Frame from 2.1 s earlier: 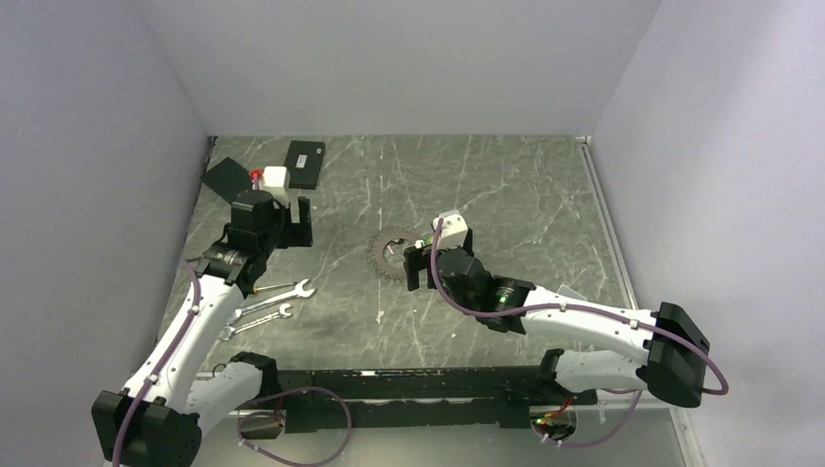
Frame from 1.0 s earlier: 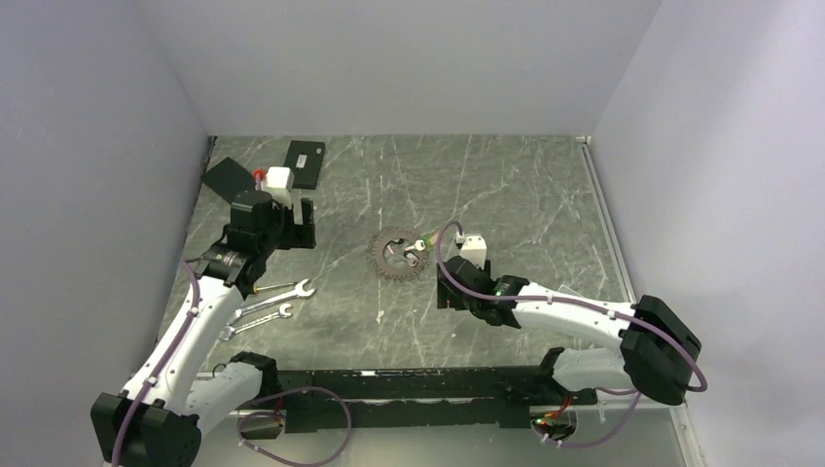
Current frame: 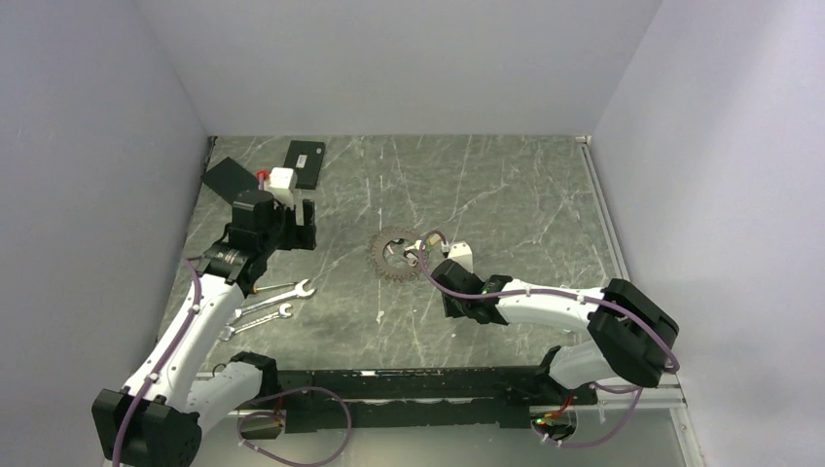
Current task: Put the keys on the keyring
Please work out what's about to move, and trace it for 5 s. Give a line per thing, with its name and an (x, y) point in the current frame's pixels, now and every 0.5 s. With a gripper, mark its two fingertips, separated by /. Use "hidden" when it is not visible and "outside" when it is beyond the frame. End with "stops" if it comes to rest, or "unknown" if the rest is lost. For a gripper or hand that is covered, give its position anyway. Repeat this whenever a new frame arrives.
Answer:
small dark-headed key: hidden (442, 300) (439, 292) (427, 284) (403, 291) (388, 293) (382, 292) stops
robot's left gripper: (278, 225)/(314, 228) (278, 225)/(314, 228) (282, 225)/(318, 230) (317, 226)/(342, 238) (360, 249)/(364, 261) (373, 269)/(373, 278) (377, 276)/(377, 283) stops
robot's right gripper: (449, 303)/(457, 301) (453, 300)/(453, 299) (448, 284)/(448, 284) (431, 274)/(432, 274) (404, 283)/(404, 282) (391, 285)/(391, 284) (383, 284)/(383, 284) stops

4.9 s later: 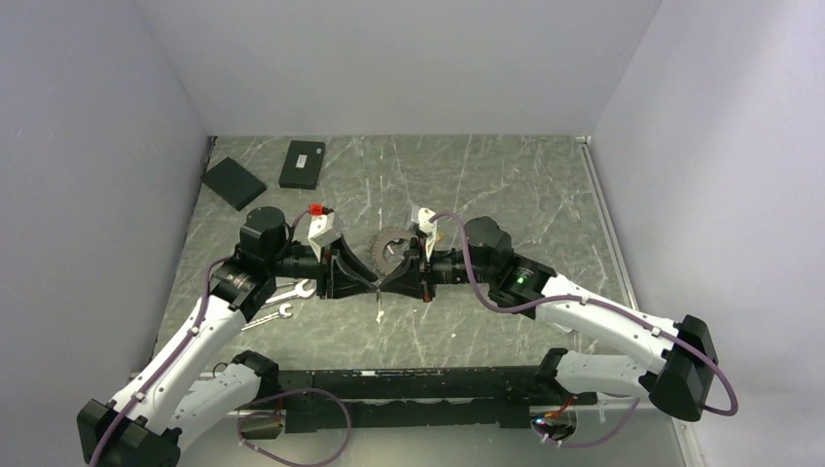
small dark-headed key: (379, 294) (378, 293) (378, 289) (369, 280) (329, 271) (316, 268) stops
robot's left gripper: (376, 279)/(376, 288) (376, 283)/(376, 283) (376, 282)/(376, 282) (368, 275)/(368, 275) (328, 264)/(328, 264) (313, 258)/(313, 258) stops
robot's right gripper: (380, 286)/(380, 286) (378, 285)/(378, 285) (377, 298)/(379, 277) (388, 264)/(400, 241) (386, 280)/(395, 256) (374, 277)/(376, 260) (378, 277)/(379, 268) (376, 271)/(376, 266) (376, 272)/(377, 267) (370, 274)/(370, 273) (373, 261)/(373, 261)

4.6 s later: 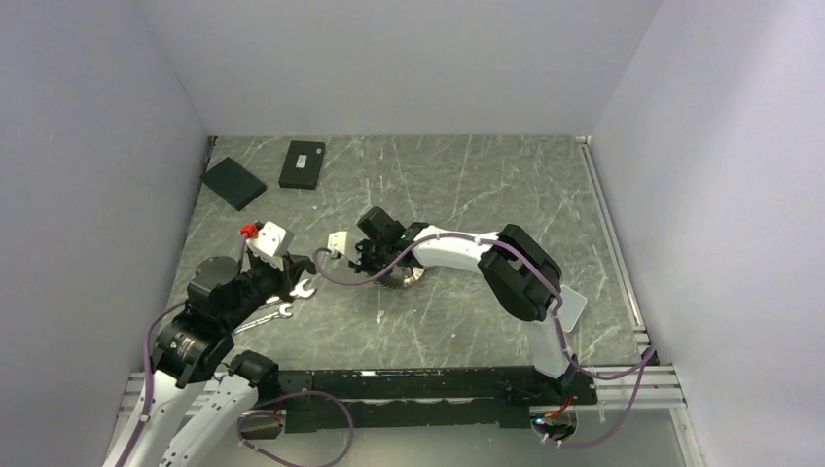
large metal keyring disc with tags: (398, 262) (400, 263) (401, 263) (400, 261) (394, 259) (403, 261) (428, 264) hidden (440, 263) (440, 263) (447, 264)
robot's right gripper: (369, 273)/(369, 273) (371, 254)/(371, 254) (376, 278)/(383, 261) (377, 283)/(384, 272) (366, 292)/(373, 273) (368, 274)/(368, 273) (377, 263)/(384, 252) (426, 282)/(439, 275) (436, 294)/(445, 290) (437, 296)/(448, 291) (439, 289)/(441, 288)

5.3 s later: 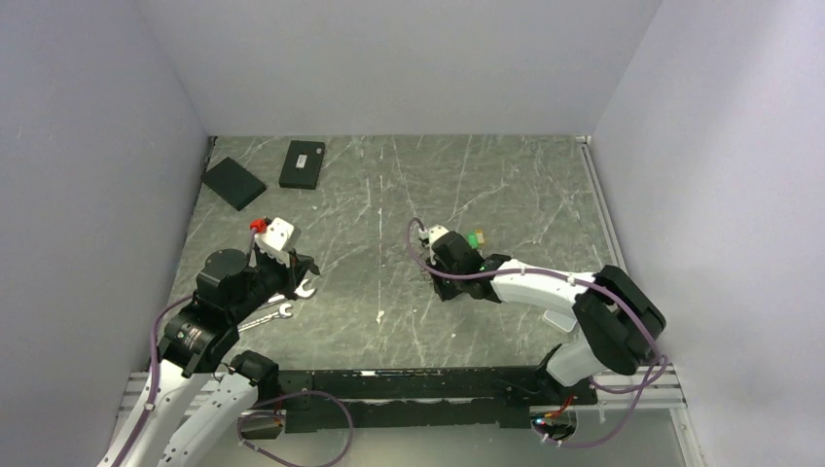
large metal keyring disc with tags: (454, 264) (423, 290) (405, 306) (407, 307) (412, 307) (394, 328) (372, 341) (339, 345) (335, 346) (335, 346) (315, 348)
robot's left gripper: (312, 259)/(312, 259) (312, 259)/(312, 259) (311, 259)/(311, 259) (311, 259)/(311, 259) (310, 259)/(310, 259) (315, 261)/(315, 261) (329, 267)/(329, 267) (318, 261)/(318, 261) (302, 256)/(302, 256) stops
robot's right gripper: (436, 289)/(436, 289) (400, 305)/(402, 303) (393, 317)/(400, 307) (392, 340)/(395, 332) (393, 341)/(393, 341) (389, 310)/(389, 310) (392, 299)/(392, 299) (383, 331)/(390, 315) (374, 339)/(385, 322) (363, 350)/(370, 334) (354, 332)/(354, 331)

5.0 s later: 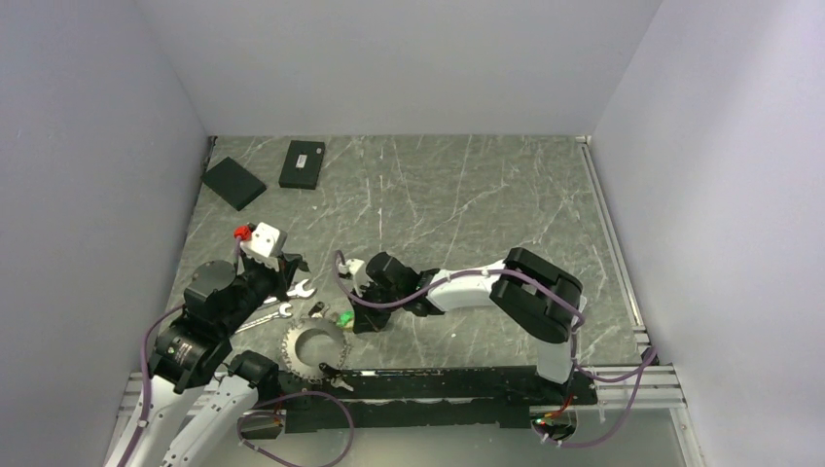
large metal keyring disc with tags: (314, 348) (312, 349) (311, 350) (311, 352) (367, 305) (404, 275) (407, 272) (407, 272) (400, 276) stops
small dark-headed key: (304, 266) (302, 264) (276, 261) (250, 263) stops
robot's left gripper: (300, 256)/(300, 256) (302, 256)/(302, 256) (270, 250)/(270, 250) (243, 253)/(243, 253) stops
robot's right gripper: (354, 332)/(354, 331) (383, 279)/(383, 279) (338, 328)/(359, 302) (316, 340)/(340, 309) (360, 313)/(386, 287) (415, 280)/(443, 258) (403, 273)/(414, 263) (397, 279)/(406, 271) (390, 290)/(401, 279) (387, 283)/(399, 268) (391, 306)/(400, 296)

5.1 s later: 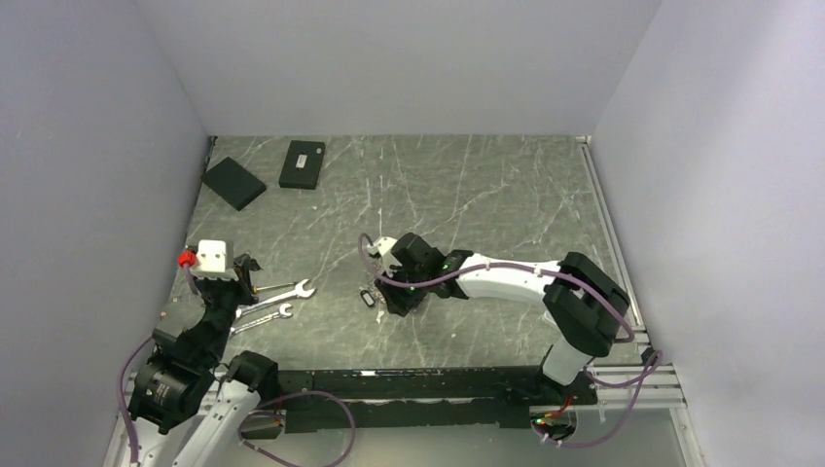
large metal keyring disc with tags: (402, 279) (402, 279) (402, 279) (400, 279) (397, 279) (396, 284) (391, 288) (383, 304) (385, 304) (392, 307) (395, 313)
small dark-headed key: (254, 264) (254, 264) (254, 264) (254, 264) (254, 264) (254, 264) (267, 262) (322, 269) (353, 284) (362, 303) (373, 312)
robot's left gripper: (247, 255)/(247, 255) (247, 255)/(247, 255) (247, 255)/(247, 255) (247, 255)/(247, 255) (247, 255)/(247, 255) (247, 255)/(247, 255) (256, 254)/(256, 254) (335, 257)/(335, 257) (357, 277)/(357, 277) (360, 291)/(360, 291) (370, 299)/(370, 299)
robot's right gripper: (390, 311)/(400, 298) (400, 322)/(405, 295) (390, 316)/(390, 292) (390, 317)/(390, 299) (388, 307)/(388, 305) (388, 309)/(388, 309) (385, 294)/(385, 294) (393, 284)/(393, 284) (396, 287)/(396, 287) (396, 297)/(396, 297) (394, 303)/(394, 303)

